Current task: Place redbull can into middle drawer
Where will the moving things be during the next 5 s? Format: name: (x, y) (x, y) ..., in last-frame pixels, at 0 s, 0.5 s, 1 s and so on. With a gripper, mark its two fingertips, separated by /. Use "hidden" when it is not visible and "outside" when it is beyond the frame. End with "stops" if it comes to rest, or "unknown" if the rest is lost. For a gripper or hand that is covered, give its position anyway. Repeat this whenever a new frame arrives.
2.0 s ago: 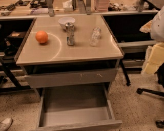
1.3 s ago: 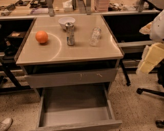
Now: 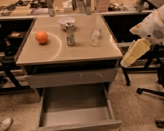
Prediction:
robot gripper with yellow fingers: (124, 65)/(124, 59) (115, 58)/(115, 52) (103, 51)/(104, 46) (103, 51)/(103, 46) (97, 50)/(98, 45) (90, 46)/(91, 41) (88, 45)/(89, 40) (84, 46)/(85, 41) (80, 44)/(80, 39) (76, 42)/(76, 36) (73, 41)/(73, 34)

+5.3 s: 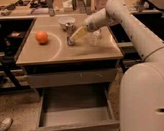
silver and blue Red Bull can: (70, 34) (70, 34) (70, 34) (70, 34) (70, 34) (69, 34) (69, 34) (71, 33) (75, 34) (78, 41) (80, 47)
robot gripper with yellow fingers: (71, 40)/(71, 33) (69, 39)/(69, 32) (66, 37)/(67, 30) (63, 37)/(64, 29) (62, 36)/(64, 29) (62, 35)/(64, 30) (63, 33)/(64, 30) (65, 32)/(66, 29) (68, 33)/(70, 30) (71, 40)/(73, 36) (72, 46)/(74, 42)

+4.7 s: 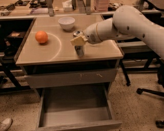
silver and blue Red Bull can: (79, 43) (81, 48) (82, 53) (84, 59) (85, 66) (84, 79) (84, 90) (83, 91) (82, 94) (81, 97) (80, 98)
robot gripper with yellow fingers: (72, 42)/(74, 38) (73, 47)/(75, 43) (74, 52)/(76, 48) (75, 58)/(77, 53) (76, 64)/(78, 60) (76, 76)/(79, 72) (76, 86)/(80, 82) (76, 87)/(81, 83) (75, 90)/(82, 86) (75, 93)/(83, 89) (74, 94)/(83, 90)

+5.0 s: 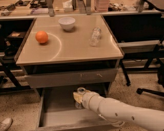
silver and blue Red Bull can: (80, 98) (77, 104) (76, 107) (76, 107) (77, 107) (78, 106) (78, 106) stops
robot gripper with yellow fingers: (74, 94)/(83, 90) (72, 99)/(80, 97) (72, 102)/(80, 101) (72, 102)/(81, 100) (72, 101)/(81, 100) (73, 100)/(82, 99) (73, 100)/(82, 99) stops

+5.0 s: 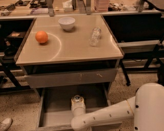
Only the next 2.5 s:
robot gripper with yellow fingers: (73, 98)/(82, 98) (73, 99)/(83, 98) (73, 99)/(83, 99) (70, 100)/(85, 99) (66, 100)/(88, 99) (64, 101)/(90, 99)

